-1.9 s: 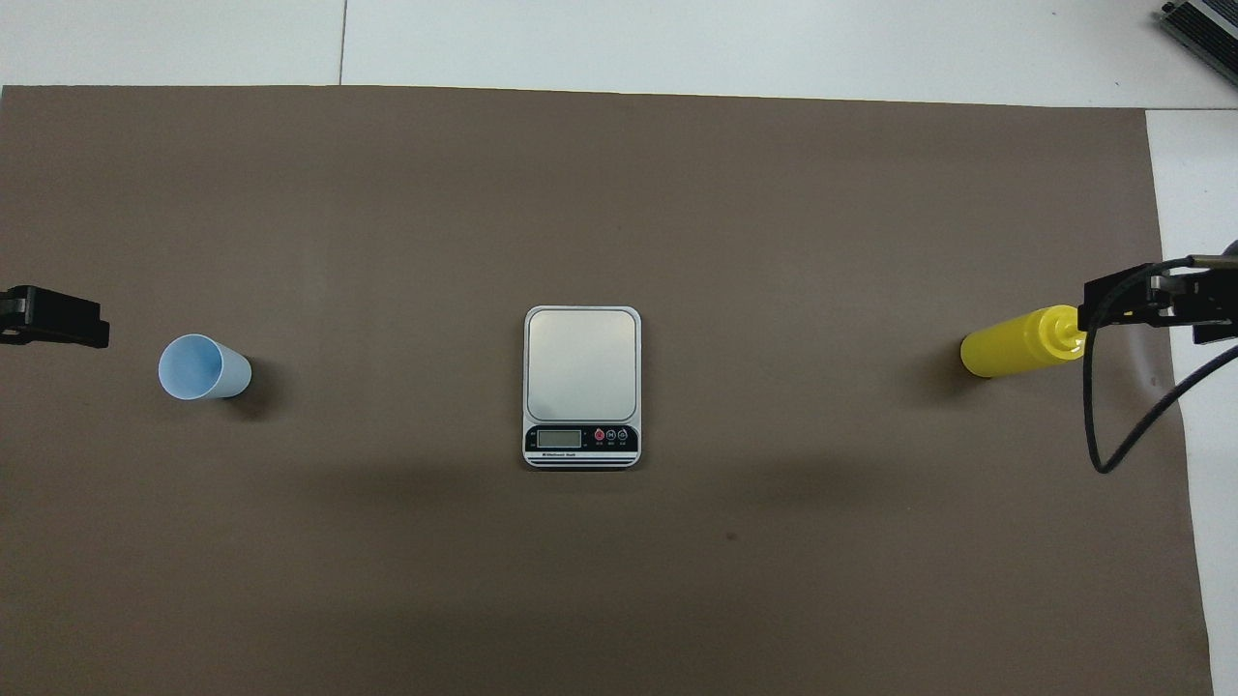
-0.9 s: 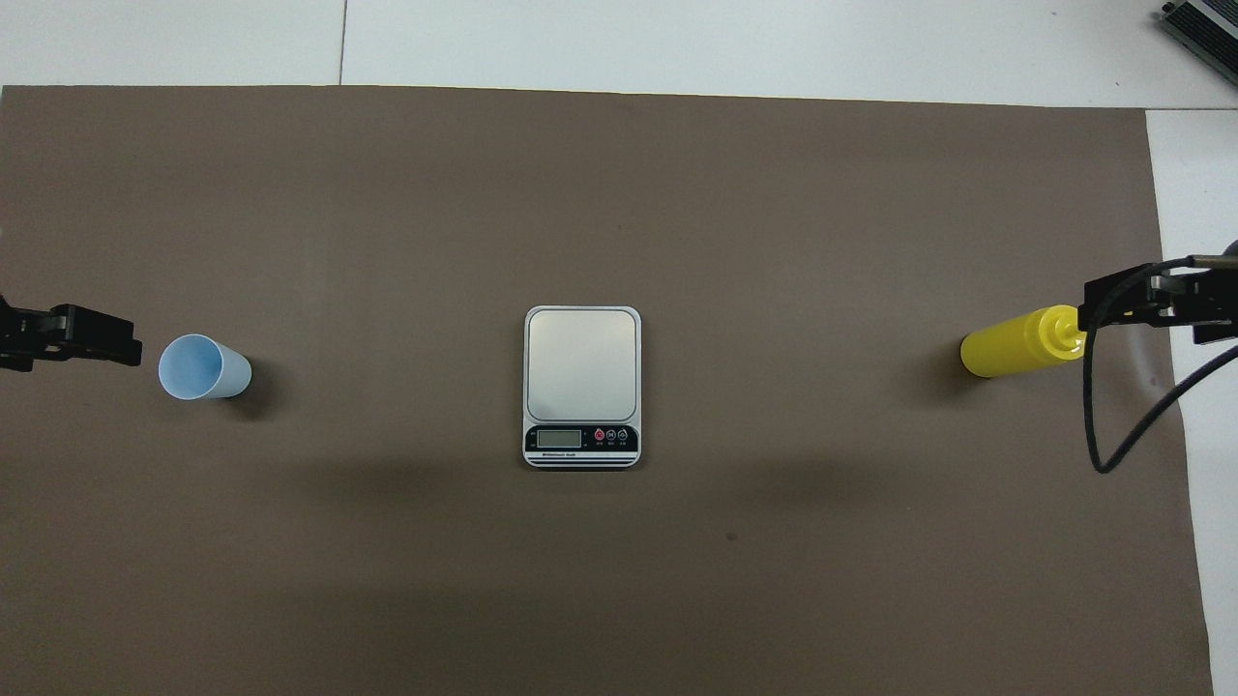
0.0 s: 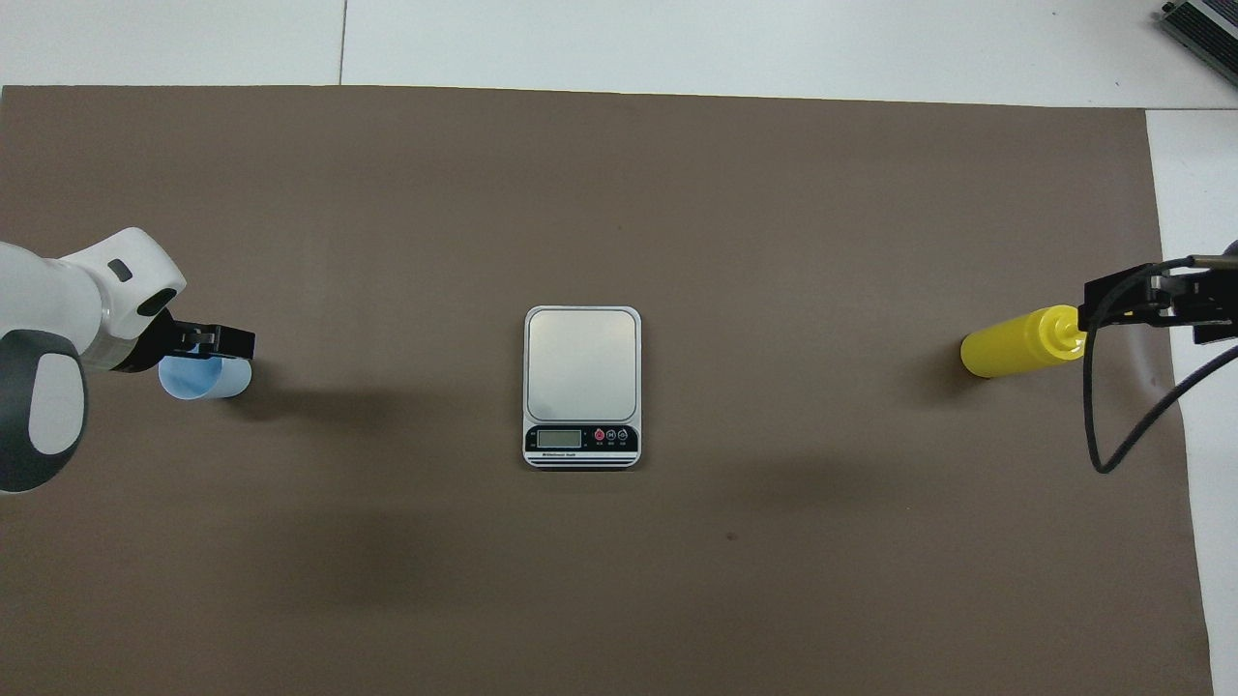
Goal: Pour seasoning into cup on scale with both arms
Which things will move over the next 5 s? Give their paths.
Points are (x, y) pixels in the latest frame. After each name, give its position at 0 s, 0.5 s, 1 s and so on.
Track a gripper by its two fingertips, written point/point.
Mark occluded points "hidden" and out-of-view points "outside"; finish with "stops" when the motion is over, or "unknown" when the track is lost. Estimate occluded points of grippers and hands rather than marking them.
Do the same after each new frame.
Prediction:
light blue cup: (203, 367) (203, 367) (203, 367) (203, 367) (203, 368) (208, 370) (212, 372) (221, 362) (289, 348) (386, 347) (484, 369)
robot's left gripper: (242, 347)/(164, 344) (258, 362)/(182, 359) (272, 376)/(198, 372) (275, 377)/(202, 373) (267, 378)/(200, 373) (254, 377)/(217, 375) (233, 374)/(229, 374) (237, 361)/(234, 361) (314, 336)/(311, 336) (424, 330)/(422, 331) (514, 356)/(511, 357)

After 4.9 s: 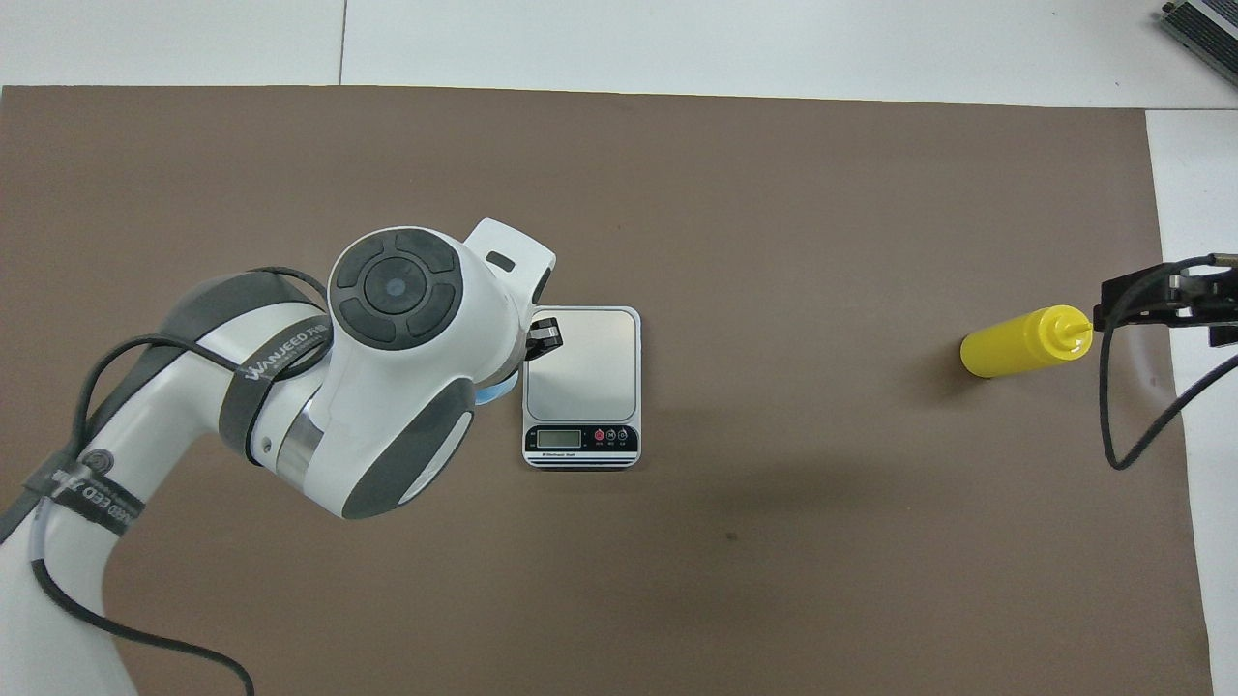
light blue cup: (484, 369) hidden hidden hidden hidden hidden hidden (567, 356) stops
robot's left gripper: (509, 355)/(506, 356) (549, 368)/(546, 369) (600, 361)/(598, 362) (597, 352)/(594, 352) (593, 351)/(591, 352) (604, 349)/(580, 354) (607, 333)/(560, 345) (580, 321)/(526, 336) (478, 306)/(413, 314) (192, 273)/(115, 279) (95, 273)/(21, 272)
robot's right gripper: (1217, 332)/(1107, 317) (1212, 331)/(1102, 317) (1186, 327)/(1076, 317) (1183, 326)/(1073, 315) (1169, 336)/(1061, 324) (1152, 338)/(1048, 325) (1153, 335)/(1049, 322) (1158, 335)/(1054, 321) (1175, 338)/(1073, 324) (1200, 356)/(1113, 359) (1191, 366)/(1123, 388)

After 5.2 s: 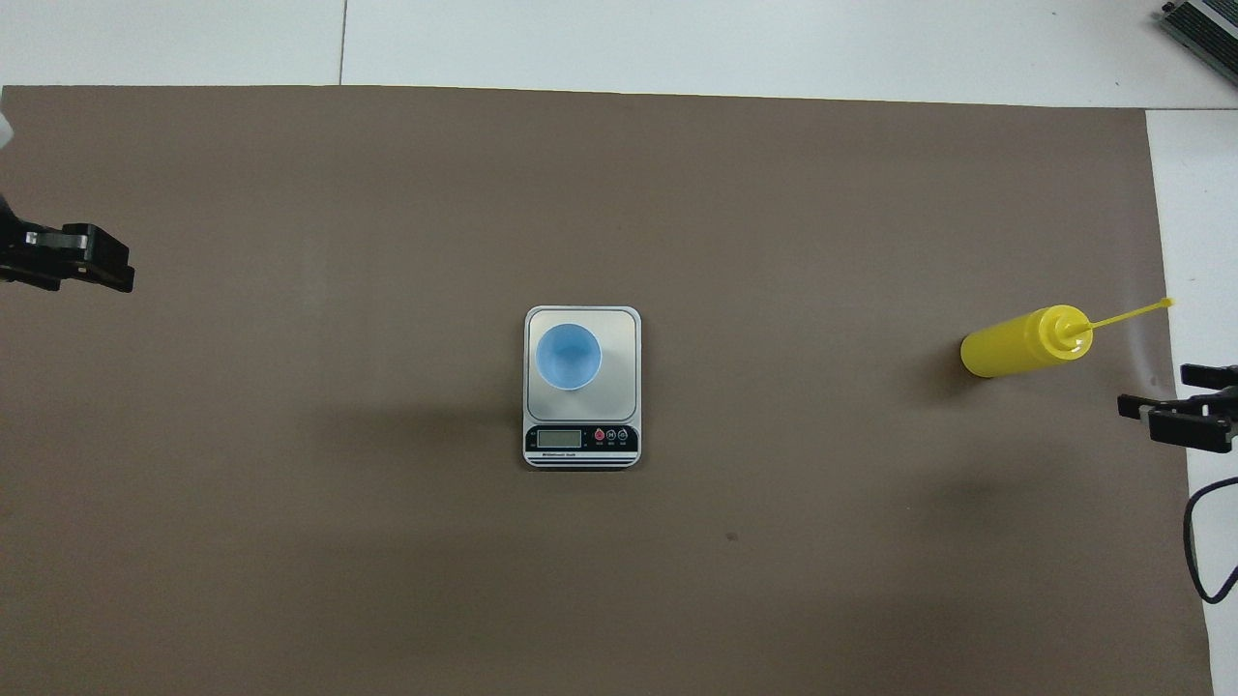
yellow squeeze bottle: (1025, 342) (1025, 342) (1025, 342) (1025, 342) (1022, 339) (1017, 334) (1016, 330) (1001, 305) (953, 270) (872, 252) (779, 271)
robot's left gripper: (116, 276)/(45, 275) (156, 300)/(92, 298) (160, 319)/(96, 318) (175, 301)/(87, 296) (112, 294)/(1, 290) (132, 294)/(23, 287) (132, 292)/(22, 288) (137, 289)/(27, 291) (154, 290)/(46, 290) (141, 292)/(32, 294) (139, 292)/(30, 294)
robot's right gripper: (1185, 371)/(1125, 400) (1150, 364)/(1106, 403) (1112, 343)/(1072, 387) (1058, 334)/(1022, 379) (1029, 318)/(995, 365) (1011, 306)/(977, 353) (998, 310)/(977, 339) (982, 283)/(964, 307) (934, 253)/(915, 281) (850, 243)/(833, 272) (786, 260)/(772, 292)

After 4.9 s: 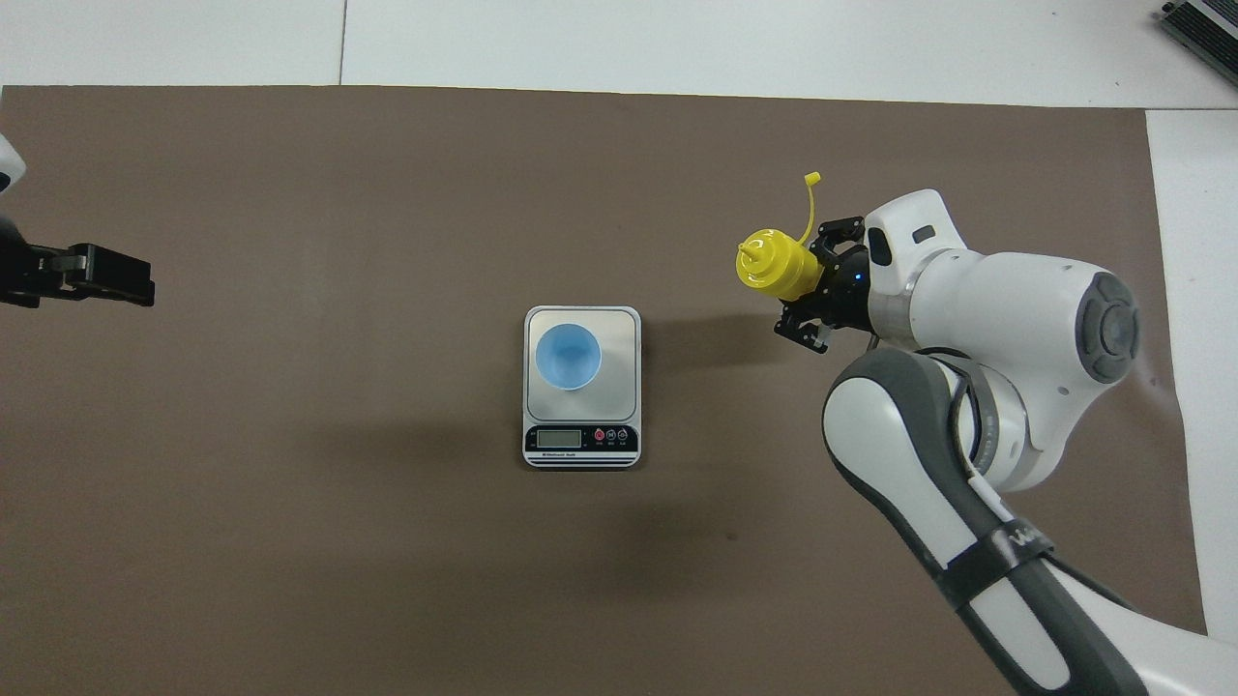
yellow squeeze bottle: (783, 269) (740, 293) (722, 310) (713, 318) (712, 315) (701, 309) (680, 314) (672, 317) (669, 323) (680, 314) (687, 316)
robot's right gripper: (790, 258)/(776, 290) (758, 273)/(748, 306) (726, 285)/(719, 319) (706, 294)/(703, 327) (708, 290)/(707, 322) (699, 280)/(700, 311) (676, 284)/(680, 313) (666, 291)/(671, 318) (667, 291)/(672, 317) (679, 280)/(683, 307) (685, 284)/(682, 314)

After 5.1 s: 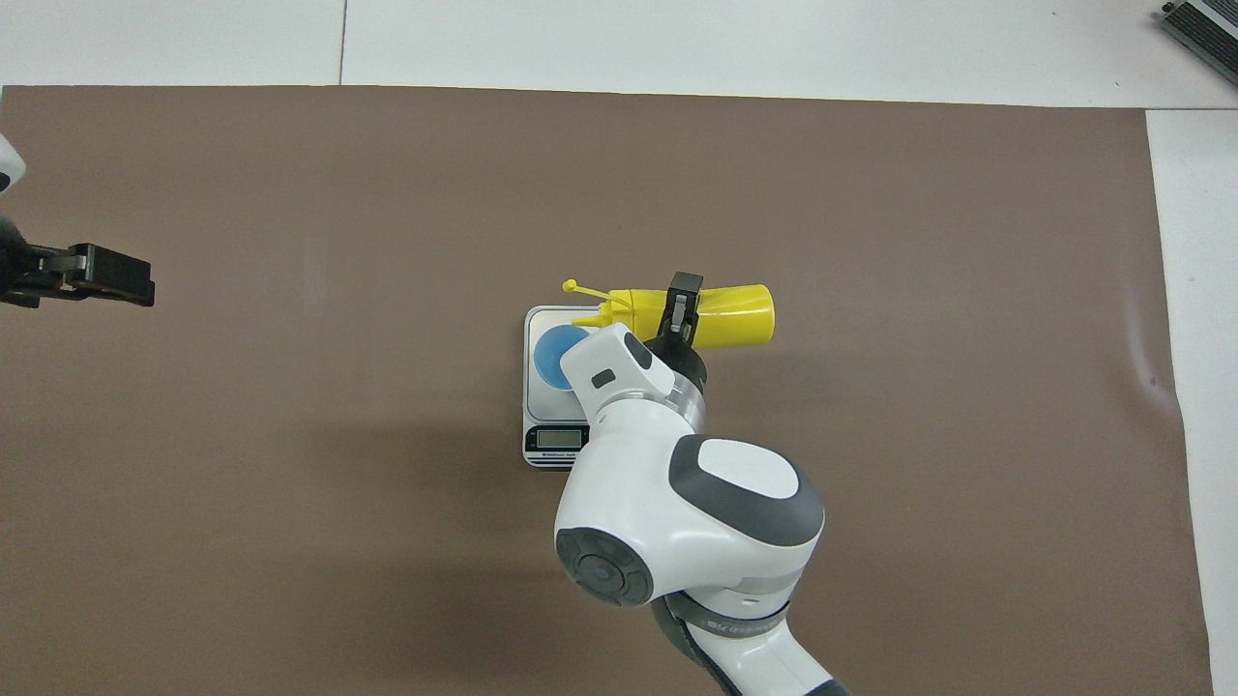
yellow squeeze bottle: (689, 317) (698, 326) (715, 320) (776, 293) (870, 284) (925, 305) (942, 335) (947, 342) (963, 344) stops
robot's right gripper: (689, 285)/(684, 315) (698, 294)/(687, 327) (720, 298)/(705, 332) (787, 275)/(772, 310) (858, 269)/(845, 303) (906, 297)/(895, 328) (917, 319)/(907, 349) (930, 317)/(915, 363) (970, 310)/(946, 376) (1019, 339)/(1001, 405) (1092, 349)/(1070, 417)

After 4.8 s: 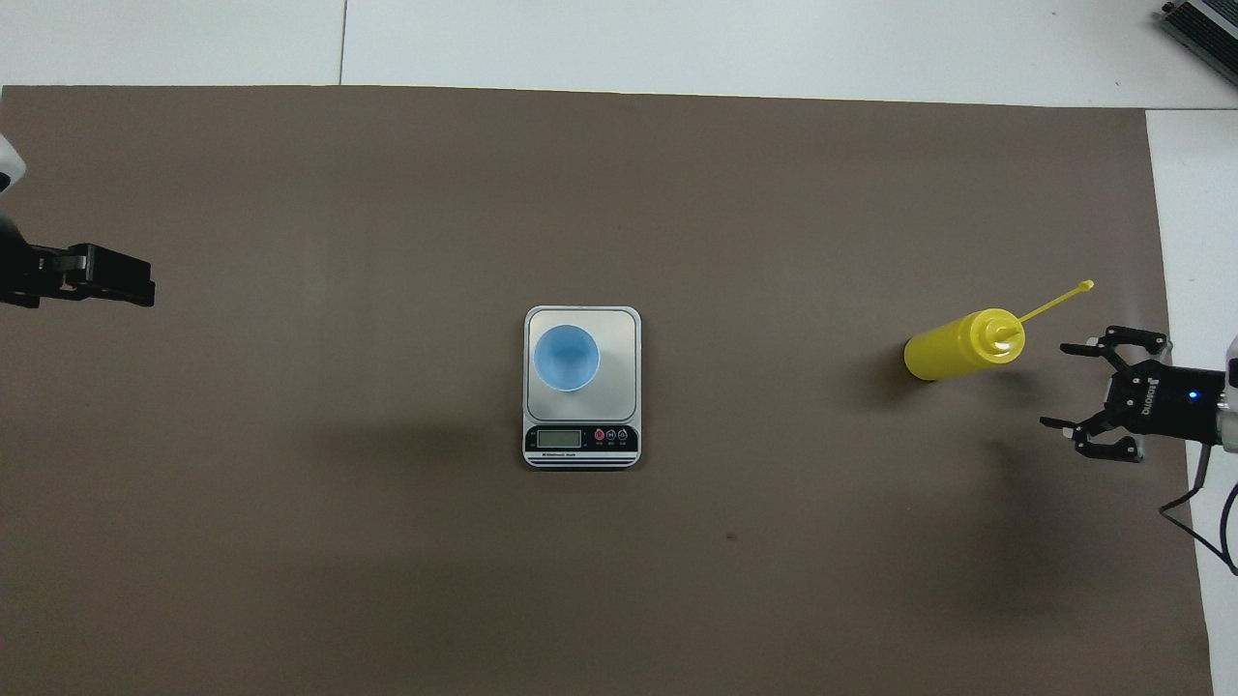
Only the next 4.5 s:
robot's right gripper: (1062, 349)/(1043, 416) (1138, 349)/(1107, 417) (1159, 372)/(1107, 426) (1157, 346)/(1079, 371) (1139, 330)/(1036, 329) (1151, 317)/(1041, 314) (1125, 317)/(1016, 315) (1102, 333)/(995, 328) (1098, 328)/(991, 323) (1083, 327)/(978, 322)

